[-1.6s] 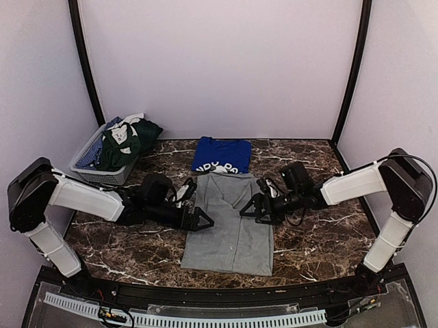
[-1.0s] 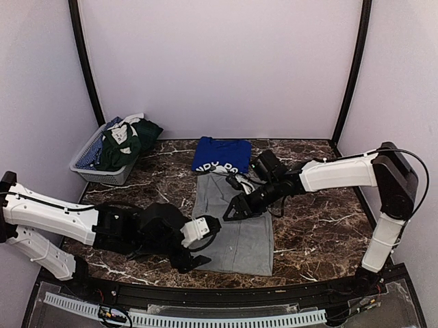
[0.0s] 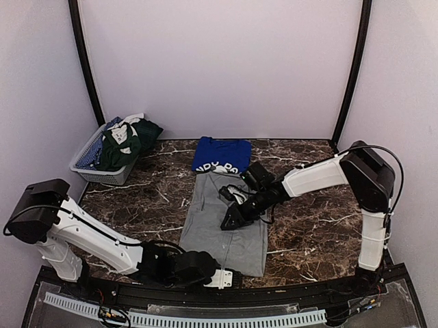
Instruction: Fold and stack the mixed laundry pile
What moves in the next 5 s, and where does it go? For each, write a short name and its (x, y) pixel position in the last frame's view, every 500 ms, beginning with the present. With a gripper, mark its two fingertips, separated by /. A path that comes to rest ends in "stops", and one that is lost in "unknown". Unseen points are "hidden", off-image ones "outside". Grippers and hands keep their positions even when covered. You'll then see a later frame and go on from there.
gray button-up shirt: (225, 225) (224, 230) (223, 235) (225, 246) (225, 246) (228, 242) (229, 239) (227, 241) (225, 247) (223, 253) (221, 256)
robot's left gripper: (219, 265)/(218, 279) (218, 266)/(218, 268) (222, 276)/(222, 277) (220, 284)/(220, 286) (225, 249)/(225, 250) (229, 224)/(229, 225) (231, 213)/(231, 214) (229, 217)/(229, 218) (228, 242)/(228, 243) (227, 249)/(226, 250) (220, 228)/(220, 229)
robot's right gripper: (222, 229)/(228, 228) (222, 230)/(227, 228) (220, 247)/(226, 244) (222, 206)/(231, 203) (225, 210)/(232, 208) (221, 218)/(226, 216) (221, 220)/(227, 218) (222, 192)/(228, 191) (226, 204)/(231, 203) (219, 210)/(221, 210) (221, 223)/(222, 223)

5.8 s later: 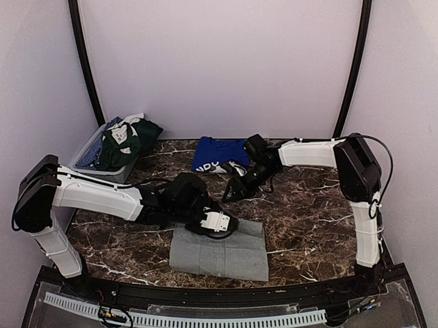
gray button-up shirt: (219, 248) (219, 248) (219, 248) (219, 247) (220, 238) (220, 232) (221, 227) (222, 226) (223, 224) (228, 224) (229, 225)
robot's left gripper: (220, 208)/(217, 222) (190, 158)/(209, 184) (169, 210)/(191, 215) (179, 225)/(191, 223) (184, 220)/(184, 220) (184, 205)/(192, 205) (173, 194)/(188, 193) (203, 232)/(212, 229) (207, 235)/(217, 228) (196, 232)/(208, 228) (211, 214)/(222, 209)
robot's right gripper: (224, 201)/(232, 200) (245, 178)/(256, 177) (250, 223)/(262, 217) (255, 228)/(258, 226) (253, 222)/(254, 222) (253, 208)/(263, 205) (242, 188)/(258, 186) (220, 226)/(232, 230) (222, 236)/(236, 242) (234, 237)/(246, 241) (220, 206)/(233, 211)

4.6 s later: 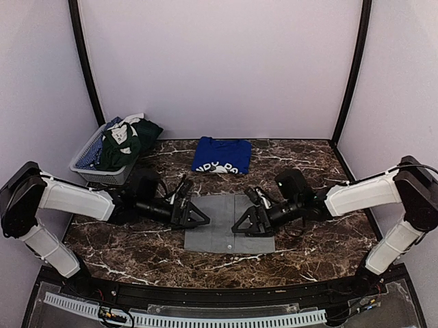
gray button-up shirt: (229, 225) (229, 225) (229, 225) (229, 224) (230, 222) (230, 221) (230, 220) (227, 216) (224, 213) stops
robot's left gripper: (197, 225)/(209, 221) (212, 219)/(224, 213) (204, 223)/(215, 216) (215, 194)/(226, 186) (211, 202)/(222, 193) (187, 184)/(199, 174) (212, 225)/(224, 222) (194, 215)/(211, 212) (233, 210)/(243, 226) (255, 230)/(261, 244) (254, 227)/(262, 241)
robot's right gripper: (233, 230)/(246, 234) (223, 210)/(235, 216) (238, 214)/(250, 220) (229, 187)/(239, 195) (241, 192)/(249, 201) (253, 175)/(261, 184) (237, 214)/(245, 223) (250, 210)/(260, 219) (267, 200)/(278, 209) (275, 208)/(285, 217) (277, 214)/(283, 220)

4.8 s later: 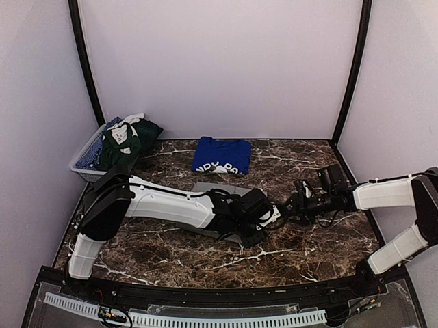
gray button-up shirt: (224, 213) (224, 213) (224, 213) (224, 213) (224, 213) (228, 214) (233, 215) (234, 216) (237, 217) (253, 218) (284, 208)
robot's left gripper: (256, 227)/(263, 238) (253, 232)/(261, 244) (246, 234)/(251, 253) (247, 239)/(247, 257) (249, 248)/(248, 253) (266, 233)/(266, 234) (272, 229)/(272, 230) (275, 230)/(275, 231) (276, 231)/(277, 237) (256, 214)/(265, 239) (232, 205)/(246, 228)
robot's right gripper: (277, 212)/(284, 218) (277, 214)/(283, 220) (277, 212)/(283, 219) (278, 218)/(284, 225) (277, 218)/(283, 226) (267, 214)/(275, 227) (258, 210)/(264, 223) (262, 211)/(265, 219) (261, 215)/(262, 216) (275, 205)/(276, 206) (304, 192)/(305, 192)

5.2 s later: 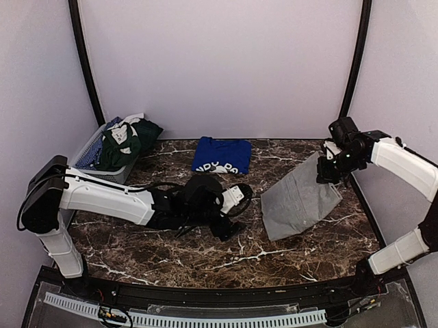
gray button-up shirt: (300, 199) (336, 195) (333, 196) (304, 199) (274, 203) (268, 204) (268, 204) (262, 210) (245, 220) (240, 223) (239, 223)
robot's left gripper: (230, 203)/(244, 226) (222, 201)/(238, 224) (222, 202)/(237, 223) (201, 195)/(220, 213) (171, 183)/(194, 190) (206, 203)/(221, 204) (227, 216)/(236, 214) (223, 224)/(223, 224) (200, 231)/(200, 230) (200, 231)/(200, 231) (190, 229)/(200, 228)
robot's right gripper: (318, 180)/(319, 180) (352, 161)/(353, 161) (323, 170)/(324, 170) (275, 184)/(276, 184) (213, 200)/(234, 194) (292, 164)/(309, 168) (299, 195)/(313, 200) (289, 218)/(299, 222) (285, 230)/(297, 235) (280, 244)/(286, 246) (278, 238)/(291, 243)

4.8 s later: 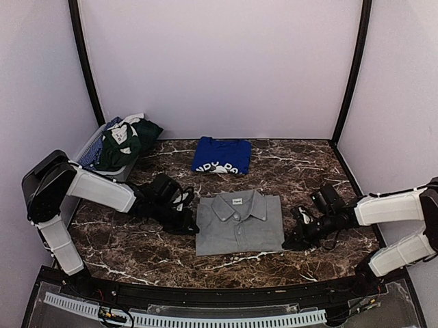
gray button-up shirt: (240, 223) (239, 223) (238, 222) (236, 220) (234, 217) (227, 200) (221, 173) (220, 153) stops
robot's left gripper: (197, 231)/(197, 230) (187, 218)/(199, 216) (195, 212)/(205, 210) (201, 210)/(202, 210) (199, 205)/(200, 205) (197, 189)/(198, 189) (190, 153)/(191, 153) (193, 131)/(193, 131) (194, 132)/(195, 132) (195, 136)/(196, 136) (187, 135)/(197, 136)
robot's right gripper: (283, 246)/(284, 247) (279, 209)/(290, 214) (270, 208)/(278, 212) (265, 211)/(266, 211) (267, 206)/(268, 206) (266, 194)/(266, 194) (253, 168)/(254, 168) (254, 139)/(254, 139) (252, 138)/(252, 138) (250, 142)/(251, 142) (250, 142)/(259, 148)

